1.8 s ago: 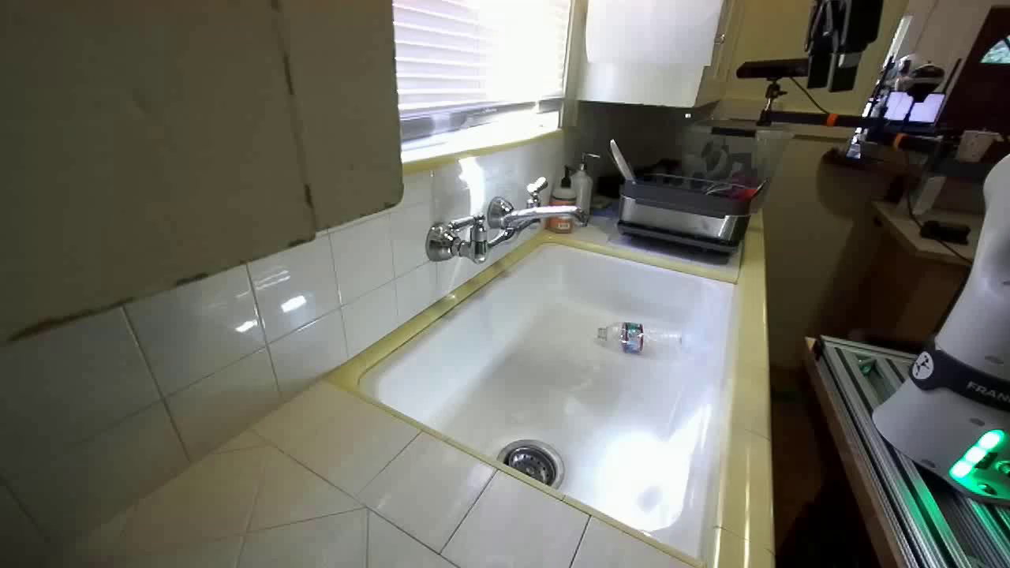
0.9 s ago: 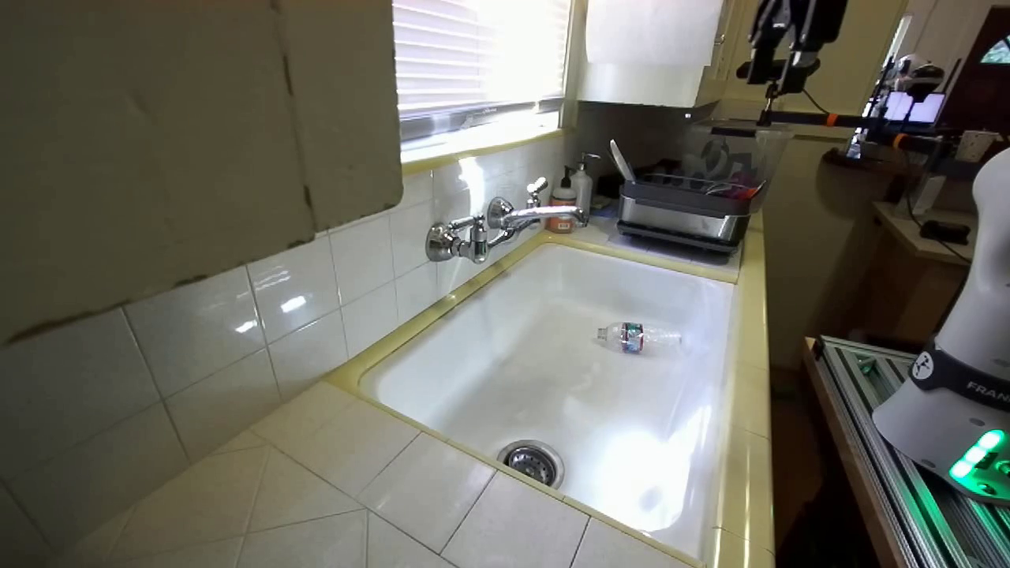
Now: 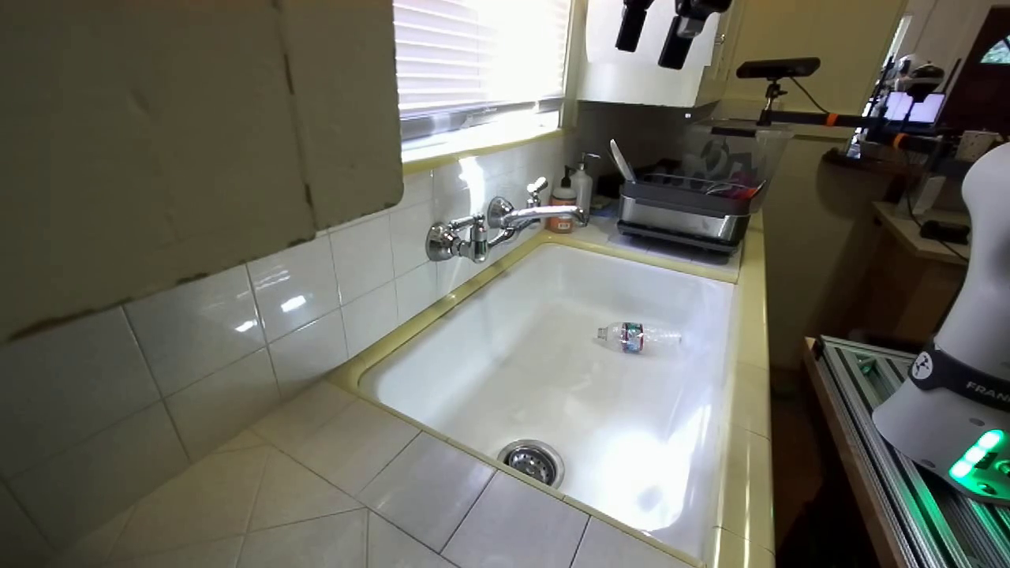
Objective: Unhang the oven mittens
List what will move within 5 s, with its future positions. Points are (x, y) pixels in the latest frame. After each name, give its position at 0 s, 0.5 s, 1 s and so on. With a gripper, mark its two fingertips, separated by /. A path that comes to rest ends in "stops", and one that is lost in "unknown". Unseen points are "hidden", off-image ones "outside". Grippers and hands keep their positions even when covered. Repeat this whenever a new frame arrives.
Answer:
gripper: (624, 50)/(666, 68) (596, 5)/(625, 10) outside outside outside outside outside outside outside outside outside

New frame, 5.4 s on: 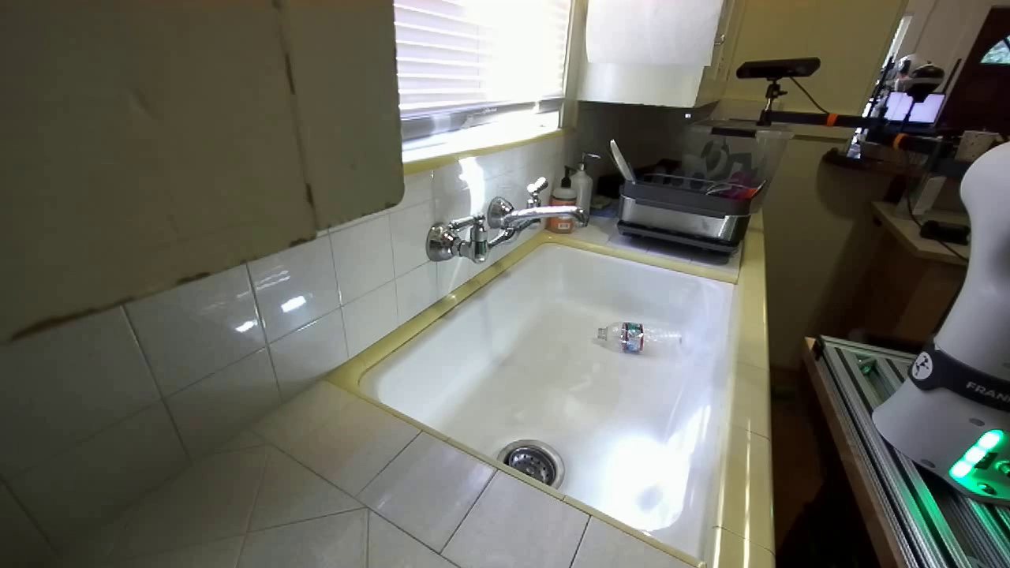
gray quilted oven mitten: hidden hidden hidden hidden hidden hidden (451, 17) (475, 27) (507, 43) (519, 66) (556, 107)

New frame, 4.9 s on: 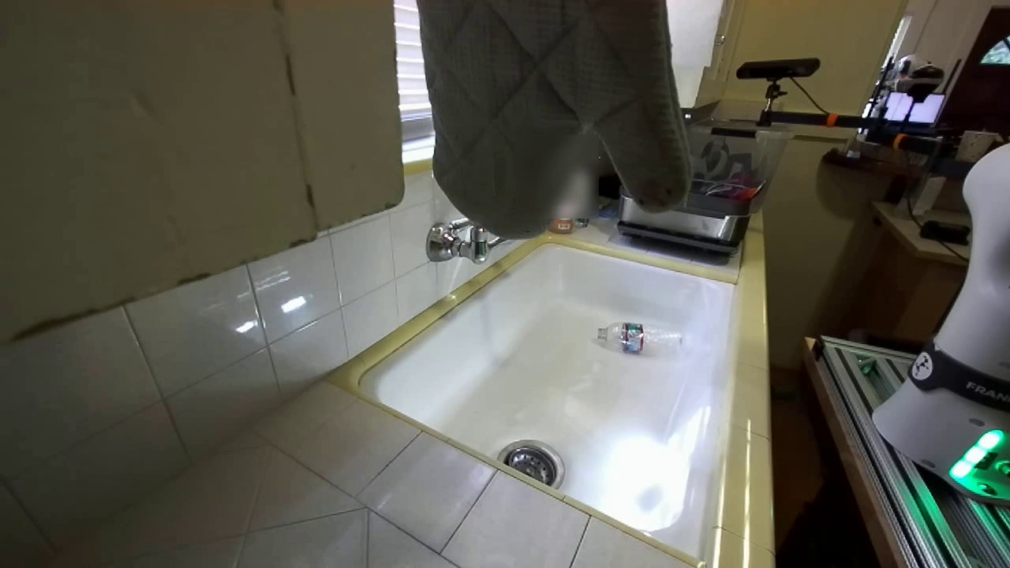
gray quilted oven mitten: (546, 98) (583, 131) (624, 165) (678, 208) (685, 231) (693, 315) (700, 395) (693, 442) (658, 468) (573, 490) (564, 541)
gripper: outside outside (532, 90)/(537, 82) (588, 161)/(595, 154) (590, 168)/(596, 163) (589, 268)/(594, 266) (610, 367)/(616, 366) (600, 415)/(607, 416) (572, 438)/(578, 439) (529, 448)/(554, 453) (502, 414)/(535, 412)

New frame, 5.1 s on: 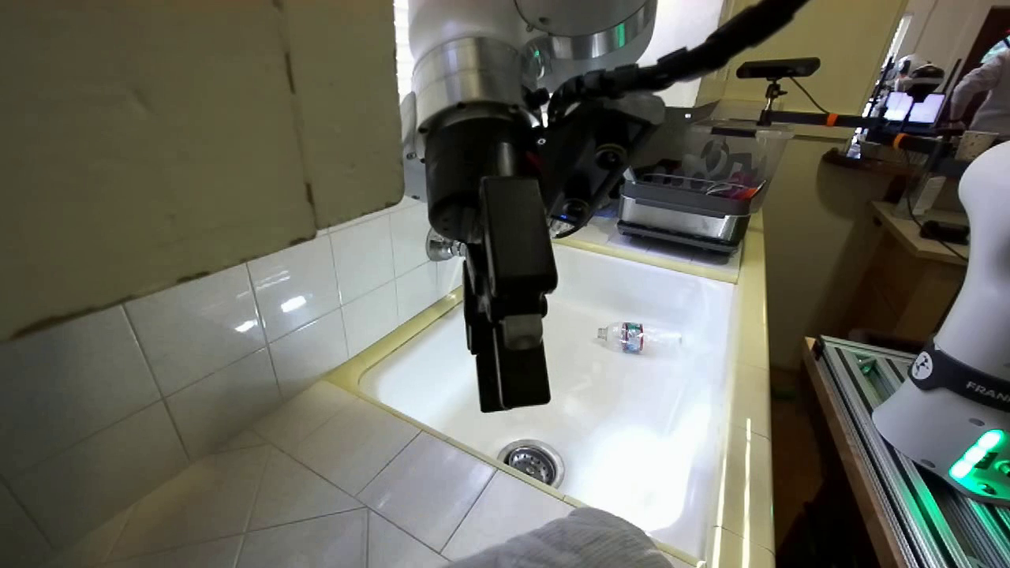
gripper: (500, 410)/(530, 407) (473, 372)/(484, 360) (451, 271)/(466, 235) (462, 203)/(478, 162) (481, 88)/(514, 6) outside outside outside outside outside outside

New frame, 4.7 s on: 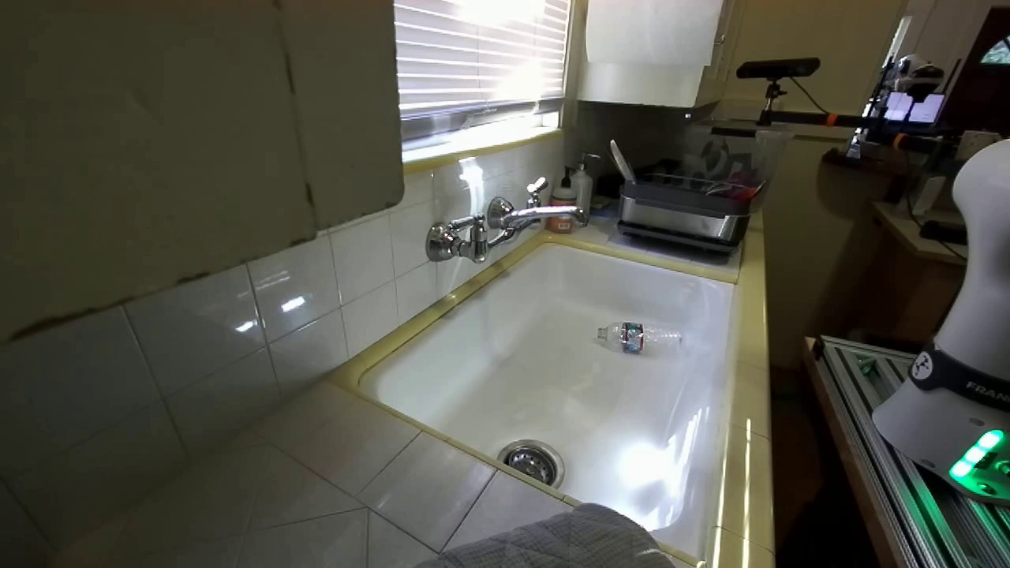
gray quilted oven mitten: hidden hidden hidden hidden hidden (539, 20) (560, 37) (580, 54) (590, 111) (595, 187) (606, 267)
gripper: outside outside outside outside outside outside outside outside (660, 69)/(673, 51) (664, 158)/(674, 144) (683, 237)/(692, 226)

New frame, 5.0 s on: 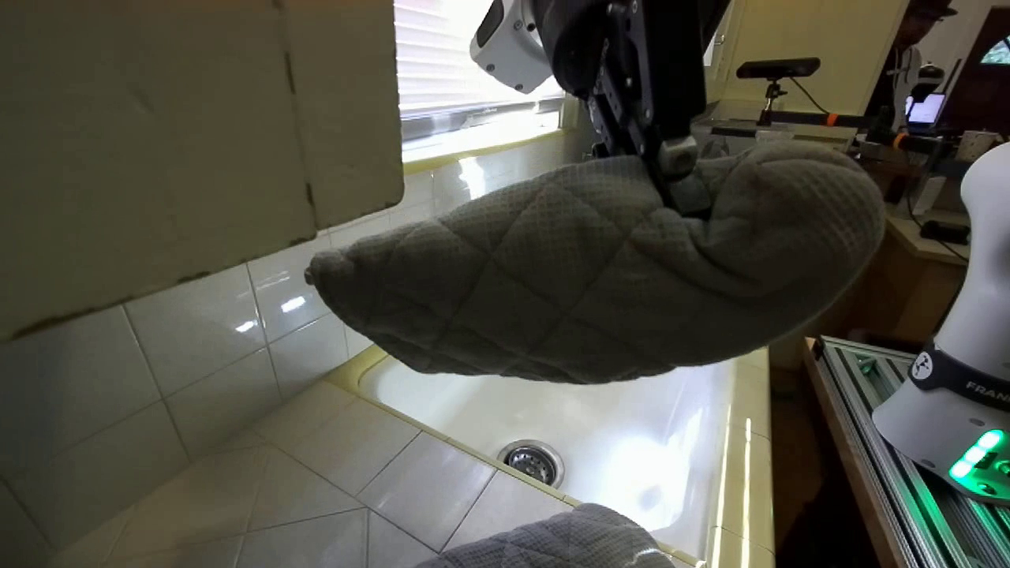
gray quilted oven mitten: (606, 267) (635, 335) (650, 392) (638, 443) (500, 520) hidden hidden hidden hidden hidden hidden
gripper: (683, 237)/(692, 226) (708, 299)/(717, 290) (734, 355)/(746, 348) (723, 388)/(735, 383) (676, 410)/(738, 386) (627, 398)/(715, 344) (612, 393)/(693, 335) (623, 334)/(705, 254) (618, 186)/(704, 71) (632, 47)/outside (616, 7)/outside

